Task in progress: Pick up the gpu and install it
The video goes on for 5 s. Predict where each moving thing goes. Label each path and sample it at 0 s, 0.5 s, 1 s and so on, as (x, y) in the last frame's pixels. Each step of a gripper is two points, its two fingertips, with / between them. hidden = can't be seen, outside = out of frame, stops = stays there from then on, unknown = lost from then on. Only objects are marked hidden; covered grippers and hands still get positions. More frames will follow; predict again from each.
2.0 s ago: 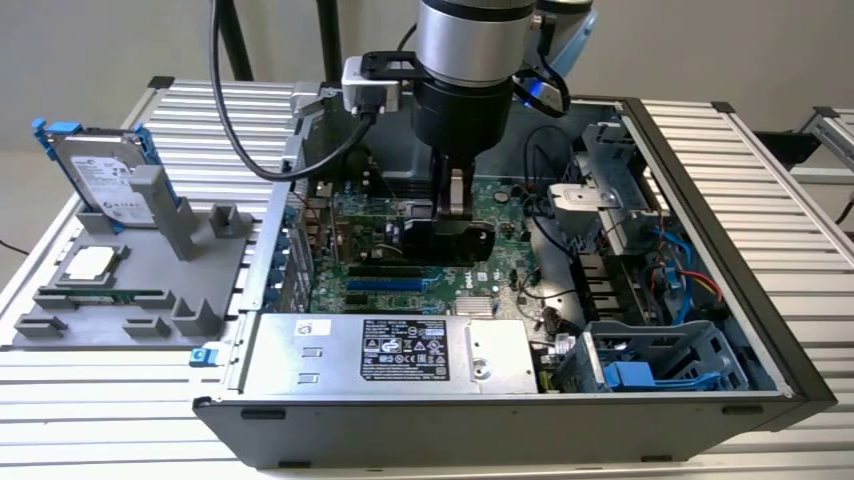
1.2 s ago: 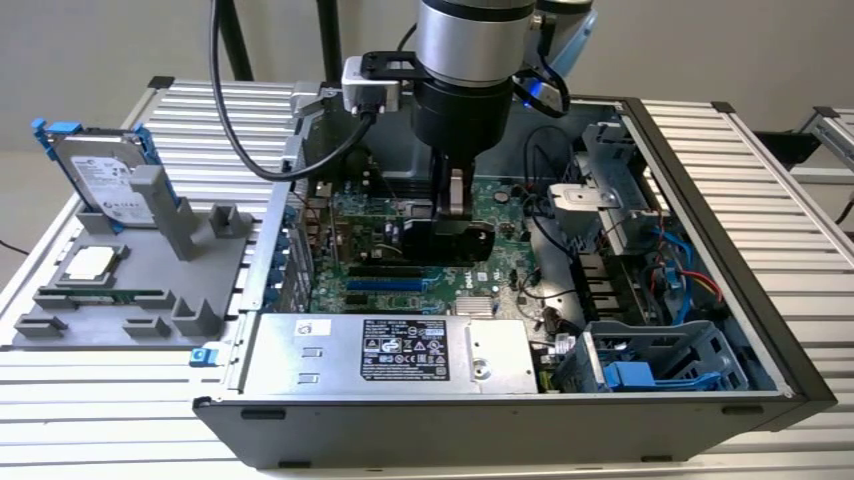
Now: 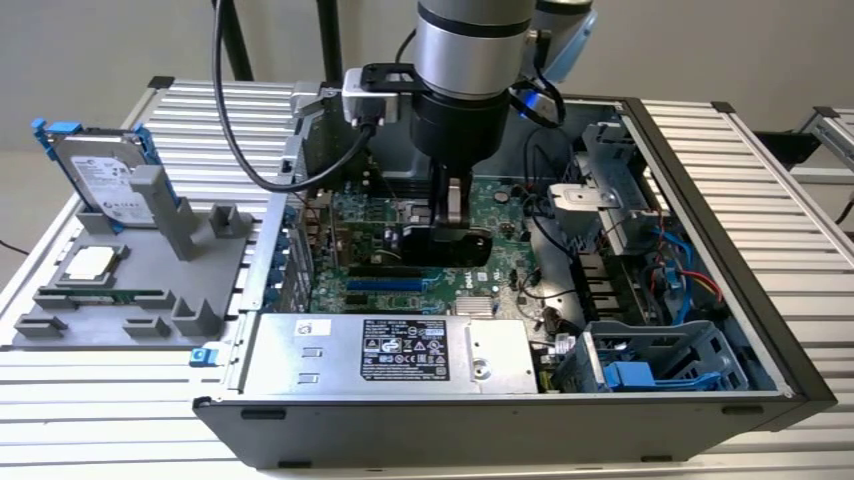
graphics card: (414, 245) (408, 251) (402, 253) (396, 254) (392, 256) (388, 257) (384, 258) (381, 260) stops
gripper: (437, 243)/(437, 243) (432, 248)/(432, 248) (425, 251)/(425, 251) (419, 252)/(419, 252) (414, 253)/(414, 253) (408, 254)/(408, 254) (407, 257)/(407, 257) (406, 259)/(406, 259) stops

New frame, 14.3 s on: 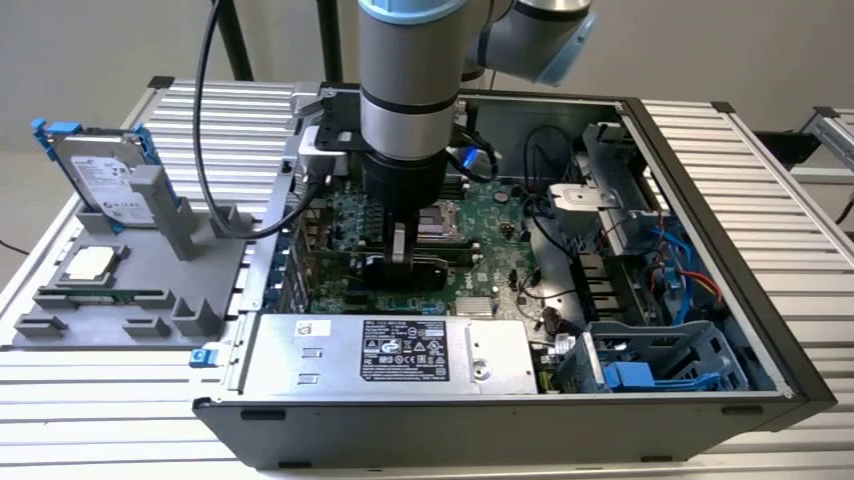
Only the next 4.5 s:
gripper: (396, 275)/(396, 275) (396, 271)/(395, 278) (398, 240)/(395, 299) (398, 240)/(394, 299) (398, 238)/(395, 297) (399, 226)/(395, 285) (399, 220)/(396, 273) (397, 252)/(397, 252) stops

